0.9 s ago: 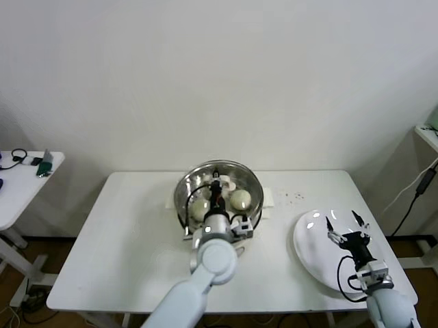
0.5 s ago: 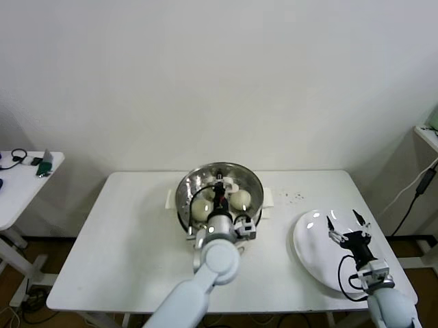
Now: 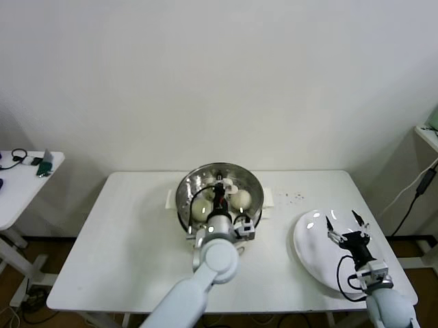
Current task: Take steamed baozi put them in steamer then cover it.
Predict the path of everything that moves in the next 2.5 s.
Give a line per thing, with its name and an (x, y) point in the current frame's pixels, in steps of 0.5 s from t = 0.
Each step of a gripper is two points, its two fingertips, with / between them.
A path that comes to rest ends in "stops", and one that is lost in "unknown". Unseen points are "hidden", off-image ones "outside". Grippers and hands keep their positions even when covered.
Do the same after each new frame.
robot's left gripper: (218, 170)/(219, 172) (219, 171)/(219, 173) (216, 167)/(217, 178) (204, 165)/(209, 186) (164, 176)/(180, 196) (123, 208)/(150, 220)

